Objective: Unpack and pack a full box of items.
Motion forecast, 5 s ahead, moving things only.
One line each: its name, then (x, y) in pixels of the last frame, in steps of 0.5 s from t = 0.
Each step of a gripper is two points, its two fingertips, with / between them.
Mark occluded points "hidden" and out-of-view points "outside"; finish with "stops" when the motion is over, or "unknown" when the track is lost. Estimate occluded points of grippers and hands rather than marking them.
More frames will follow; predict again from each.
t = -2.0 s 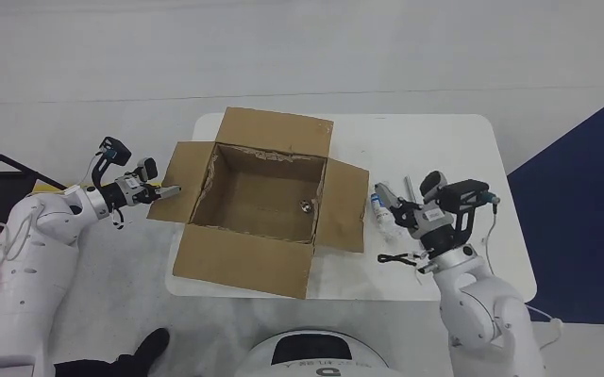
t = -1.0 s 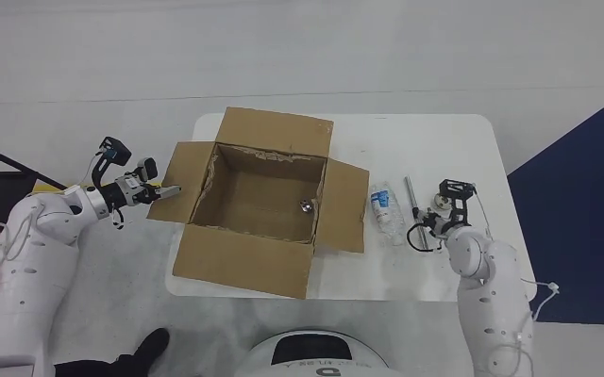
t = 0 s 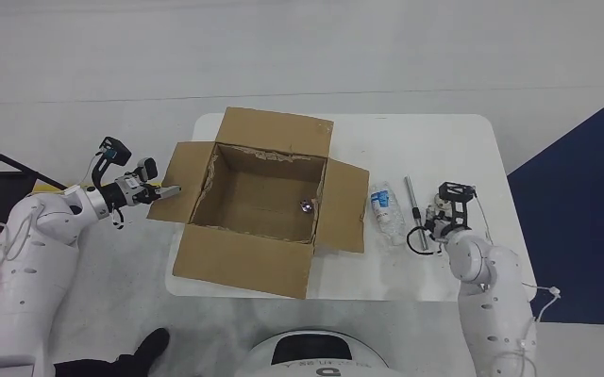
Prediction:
small cylindrical metal connector: (430, 214) (408, 188) (353, 188) (322, 192) (256, 185) hidden hidden hidden (291, 199) stops
robot's right gripper: (429, 215)/(431, 215) (404, 196)/(406, 195) (353, 191)/(356, 189) (317, 197)/(319, 195) (261, 187)/(262, 185) (269, 191)/(270, 189) (261, 177)/(281, 159) (300, 181)/(345, 161) (359, 171)/(404, 177) (435, 197)/(439, 211) (445, 197)/(447, 213)

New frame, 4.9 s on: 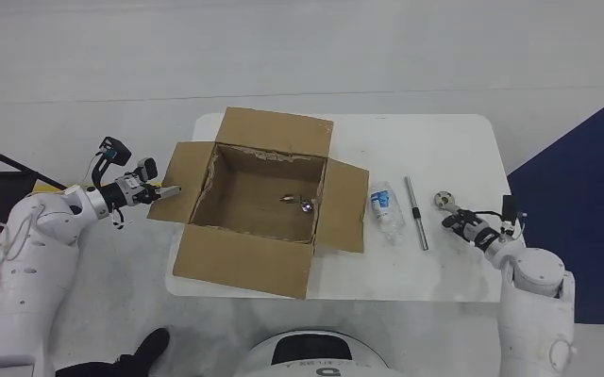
round metal flange: (444, 201) (444, 201) (439, 192) (420, 169) (369, 164) (319, 160) hidden hidden hidden hidden hidden
robot's right gripper: (446, 200)/(448, 215) (442, 193)/(445, 210) (444, 196)/(444, 197) (415, 169)/(415, 169) (383, 165)/(383, 165) (329, 168)/(329, 167) (279, 183)/(279, 183) (270, 192)/(270, 191) (271, 198)/(272, 197) (249, 200)/(274, 166) (259, 182)/(276, 160)

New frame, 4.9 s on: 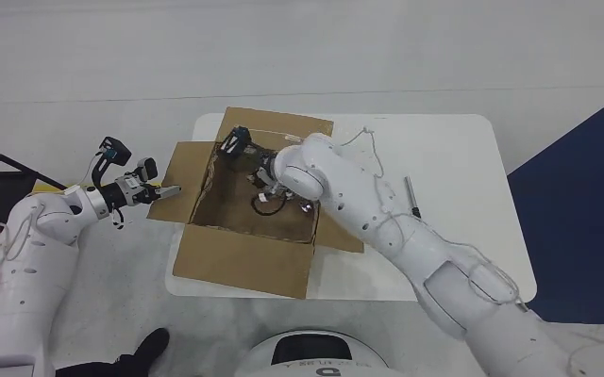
metal rod with black band: (416, 213) (416, 213) (416, 213) (416, 213) (416, 213) (417, 211) (419, 208) (419, 199) (408, 177) (379, 166) (365, 165)
robot's right gripper: (246, 183)/(262, 159) (260, 196)/(298, 152) (329, 183)/(371, 157) (395, 190)/(426, 187) (406, 211)/(426, 209) (406, 210)/(427, 208) (413, 211)/(418, 210) (416, 194)/(419, 194) (407, 167)/(409, 167) (375, 156)/(376, 155) (367, 156)/(369, 156)

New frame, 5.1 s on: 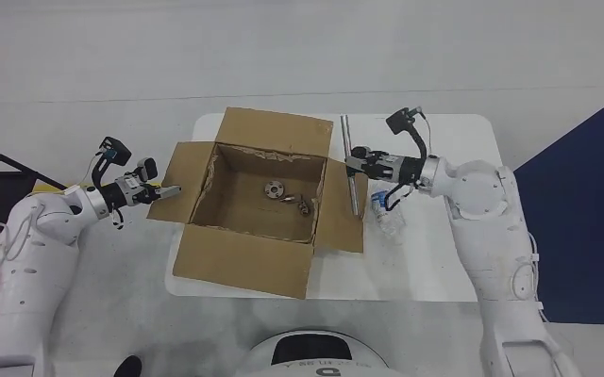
metal rod with black band: (350, 166) (270, 182) (262, 203) (266, 206) (270, 208) stops
robot's right gripper: (345, 159)/(347, 158) (262, 179)/(264, 177) (254, 201)/(256, 198) (248, 209)/(273, 187) (237, 191)/(264, 153) (242, 180)/(271, 143) (334, 164)/(365, 147) (344, 166)/(378, 152) (389, 205)/(432, 196) (368, 221)/(409, 204) (377, 213)/(403, 205)

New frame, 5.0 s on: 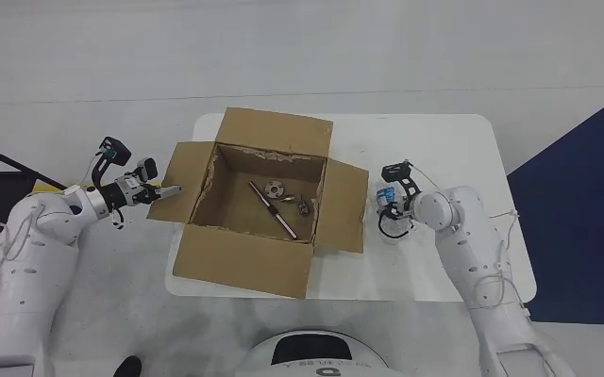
plastic-wrapped bottle with blue label: (391, 210) (413, 179) (382, 167) (325, 166) (261, 185) (251, 208) (253, 219) stops
robot's left gripper: (153, 162)/(180, 189) (153, 162)/(180, 189) (153, 162)/(180, 189) (153, 162)/(180, 189) (153, 162)/(180, 189) (153, 162)/(180, 189) (115, 168)/(153, 188) (145, 173)/(180, 197) (157, 134)/(191, 171) (190, 145)/(221, 185) (190, 146)/(220, 186)
robot's right gripper: (377, 213)/(403, 205) (394, 183)/(418, 179) (371, 164)/(387, 158) (299, 174)/(319, 155) (247, 207)/(268, 188) (229, 218)/(260, 193) (208, 193)/(243, 154) (249, 191)/(289, 149) (249, 191)/(289, 149) (249, 191)/(289, 149) (341, 163)/(372, 154)

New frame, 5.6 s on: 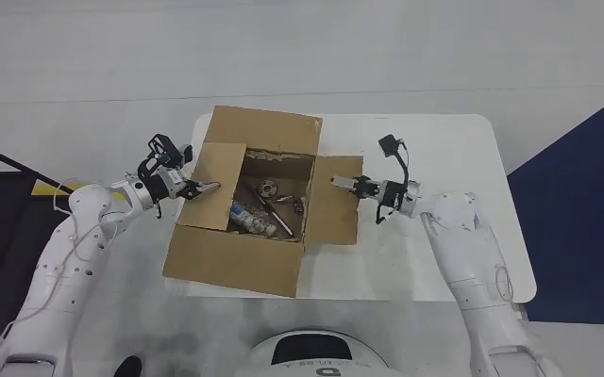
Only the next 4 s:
cardboard box: (255, 201) (250, 201) (245, 201) (242, 201) (242, 199) (239, 210) (240, 217) (243, 215) (265, 211)
plastic-wrapped bottle with blue label: (249, 218) (248, 218) (248, 219) (247, 220) (247, 220) (246, 220) (247, 220) (251, 219) (270, 217)
robot's left gripper: (190, 146)/(220, 186) (190, 146)/(220, 186) (175, 145)/(209, 181) (183, 147)/(216, 183) (151, 148)/(187, 180) (133, 162)/(168, 183) (152, 173)/(186, 196) (167, 160)/(201, 188) (197, 151)/(230, 183)
robot's right gripper: (333, 181)/(342, 182) (295, 185)/(302, 173) (250, 160)/(284, 159) (302, 117)/(335, 130) (301, 119)/(319, 134) (306, 131)/(305, 136) (287, 167)/(300, 166) (303, 150)/(314, 146) (313, 164)/(327, 144)

